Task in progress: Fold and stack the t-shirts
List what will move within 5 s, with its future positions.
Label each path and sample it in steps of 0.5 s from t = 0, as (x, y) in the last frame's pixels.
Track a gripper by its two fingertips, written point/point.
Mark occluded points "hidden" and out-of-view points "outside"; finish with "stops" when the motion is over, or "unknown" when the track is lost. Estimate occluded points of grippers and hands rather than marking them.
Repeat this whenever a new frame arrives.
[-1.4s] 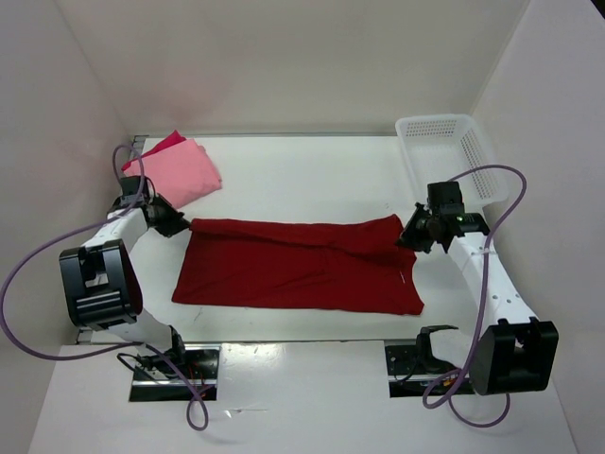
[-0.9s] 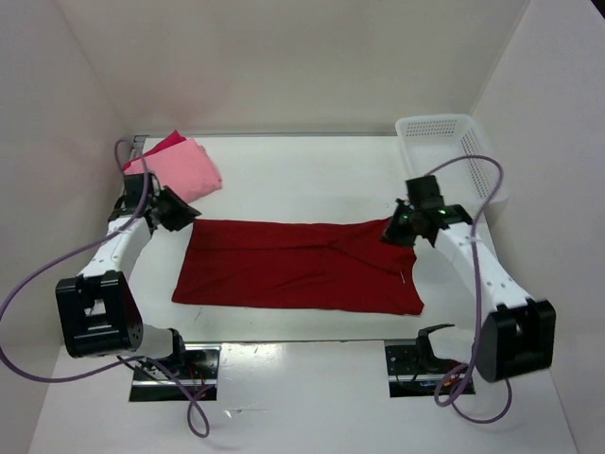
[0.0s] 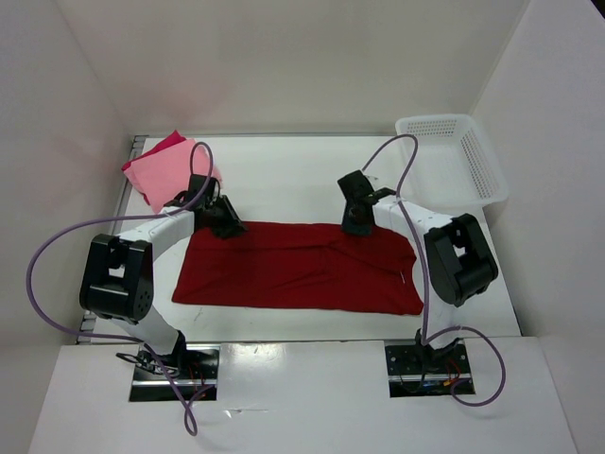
robot's left gripper: (242, 232)/(247, 229) (243, 231)/(248, 228) (245, 231)/(249, 228) (254, 232)/(259, 229) (234, 235)/(238, 230) (268, 233)/(273, 229) (256, 231)/(260, 227) (246, 230)/(251, 226) (249, 230)/(254, 225) (250, 238)/(256, 233) (250, 238)/(256, 234)
robot's right gripper: (347, 232)/(354, 233) (343, 244)/(343, 244) (330, 267)/(338, 269) (348, 259)/(348, 259) (358, 242)/(363, 246) (388, 222)/(395, 227) (392, 229)/(392, 229) (392, 227)/(393, 227) (359, 232)/(359, 232) (320, 270)/(329, 271) (328, 269)/(328, 269)

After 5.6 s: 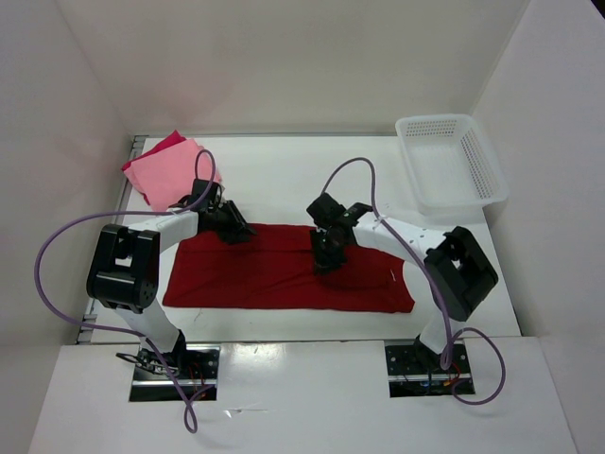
dark red t-shirt: (291, 267) (291, 267) (279, 252) (267, 238) (264, 234) (264, 226) (265, 223) (265, 223) (288, 222) (293, 222) (294, 223)
robot's left gripper: (250, 238)/(256, 234) (241, 238)/(247, 233) (221, 248)/(225, 242) (236, 234)/(236, 234) (238, 236)/(238, 236) (246, 238)/(247, 237) (246, 236)/(253, 232) (234, 235)/(243, 229) (242, 239)/(252, 234) (237, 282)/(247, 277) (236, 294)/(245, 288)
robot's right gripper: (315, 274)/(320, 274) (344, 249)/(344, 249) (318, 202)/(318, 202) (305, 150)/(306, 150) (355, 214)/(355, 214) (338, 179)/(338, 179) (313, 200)/(324, 204) (264, 278)/(272, 280) (314, 266)/(314, 266) (331, 281)/(343, 286) (331, 302)/(339, 307)

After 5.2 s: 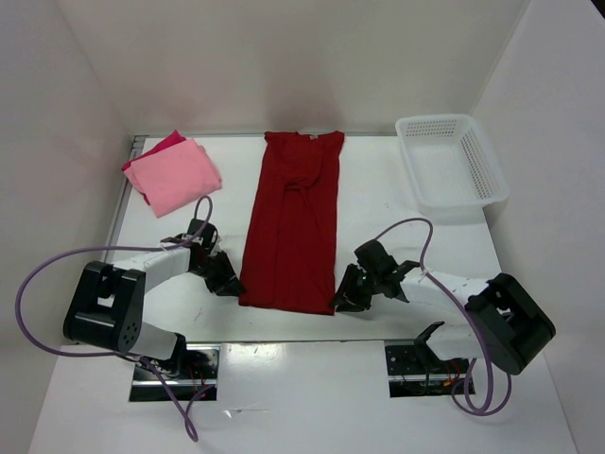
dark red t-shirt: (295, 223) (295, 223) (295, 223) (295, 223) (296, 219) (297, 202) (298, 197) (298, 197) (297, 199) (296, 208) (296, 208)
robot's left gripper: (241, 294)/(245, 292) (238, 303)/(249, 295) (234, 302)/(245, 294) (242, 297)/(242, 297) (243, 269)/(243, 269) (253, 208)/(253, 208) (255, 194)/(260, 191) (257, 214)/(263, 210) (262, 236)/(267, 232) (246, 255)/(260, 245) (242, 265)/(254, 256)
robot's right gripper: (330, 305)/(336, 308) (327, 305)/(335, 309) (327, 306)/(334, 310) (329, 310)/(329, 310) (332, 279)/(332, 279) (342, 219)/(342, 219) (340, 206)/(340, 206) (338, 181)/(338, 181) (307, 223)/(307, 223) (321, 238)/(328, 241) (333, 261)/(344, 267)

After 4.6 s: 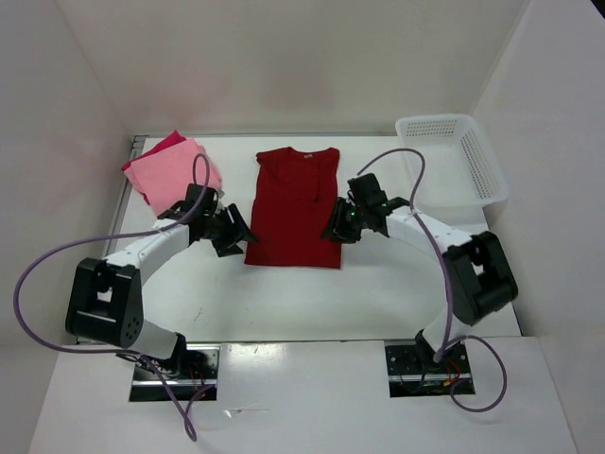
dark red t-shirt: (296, 208) (296, 208) (296, 209) (298, 215) (300, 219) (301, 202) (301, 192) (297, 205) (294, 216) (297, 213) (265, 166)
robot's left gripper: (243, 251)/(257, 241) (244, 263)/(254, 255) (249, 259)/(249, 259) (238, 274)/(238, 274) (255, 198)/(255, 198) (262, 168)/(263, 167) (255, 172)/(265, 164) (268, 214)/(278, 206) (249, 231)/(267, 215) (257, 241)/(267, 230) (276, 174)/(276, 173)
robot's right gripper: (322, 237)/(330, 240) (333, 260)/(344, 266) (334, 265)/(334, 265) (339, 279)/(339, 279) (347, 201)/(347, 201) (343, 177)/(343, 177) (336, 166)/(336, 167) (317, 214)/(317, 214) (315, 207)/(324, 211) (319, 196)/(330, 201) (325, 201)/(336, 206)

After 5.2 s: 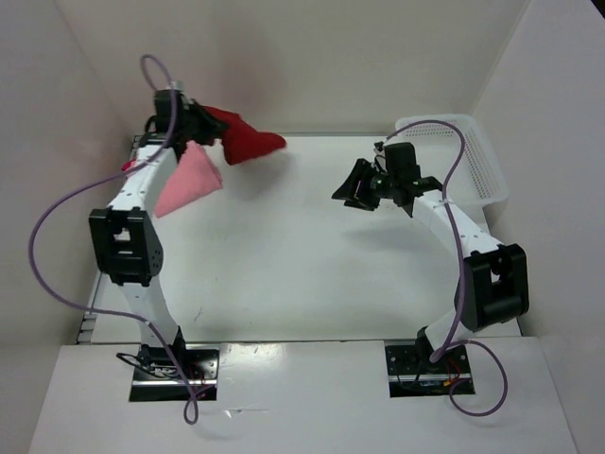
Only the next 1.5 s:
dark red t-shirt: (240, 135) (198, 147) (172, 155) (172, 155)
robot's left gripper: (226, 127)/(227, 127) (161, 216)/(172, 191) (204, 191)/(222, 173) (222, 189)/(240, 174)
robot's right gripper: (333, 196)/(344, 202) (329, 201)/(340, 207) (318, 214)/(340, 224) (312, 219)/(335, 227)

